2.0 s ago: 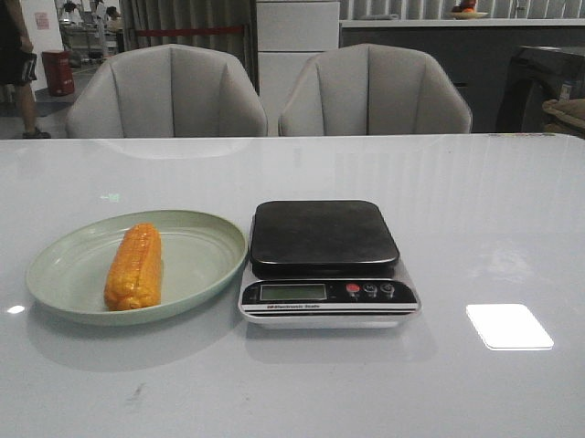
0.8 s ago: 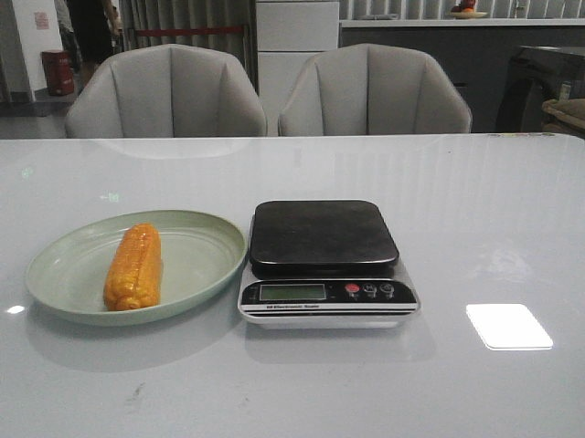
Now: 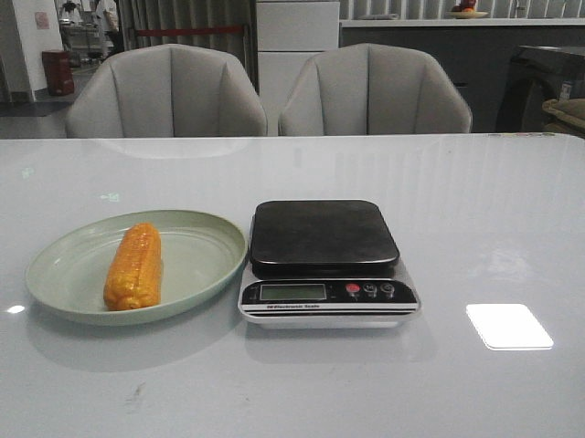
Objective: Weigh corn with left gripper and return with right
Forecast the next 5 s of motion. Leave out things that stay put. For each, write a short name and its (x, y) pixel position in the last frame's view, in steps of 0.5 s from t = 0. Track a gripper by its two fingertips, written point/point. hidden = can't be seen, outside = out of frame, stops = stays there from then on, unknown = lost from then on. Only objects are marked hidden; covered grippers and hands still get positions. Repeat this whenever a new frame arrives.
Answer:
orange corn cob: (134, 267) (134, 267) (134, 267) (134, 267) (134, 267) (151, 260) (238, 201) (305, 213) (319, 225) stops
robot's left gripper: outside outside outside outside/(6, 136) (102, 228)/(160, 226) (139, 295)/(181, 295) (229, 207)/(258, 207) (311, 233)/(348, 230) (320, 222)/(368, 213) (249, 141)/(300, 134) (81, 116)/(134, 120)

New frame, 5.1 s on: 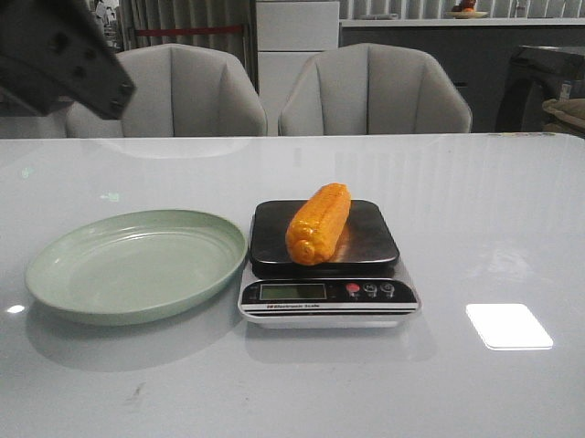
orange corn cob: (319, 224) (319, 224) (319, 224) (319, 224) (319, 224) (319, 224) (319, 224) (319, 224) (321, 225) (305, 216) (192, 180)
robot's left gripper: (56, 113)/(109, 117) outside outside outside outside outside outside outside outside outside outside
robot's right gripper: outside outside outside outside outside outside outside (383, 127)/(463, 135) (293, 182)/(365, 193) (298, 253)/(346, 258) (156, 195)/(207, 207)

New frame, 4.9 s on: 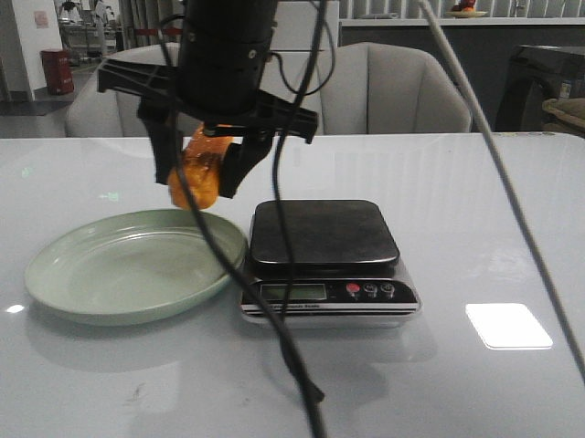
orange corn cob: (201, 166) (139, 260) (133, 267) stops
robot's right gripper: (174, 189)/(224, 201) (105, 269)/(166, 282) (142, 191)/(208, 207) (265, 71)/(324, 82) (422, 41)/(487, 52) outside outside outside outside outside outside

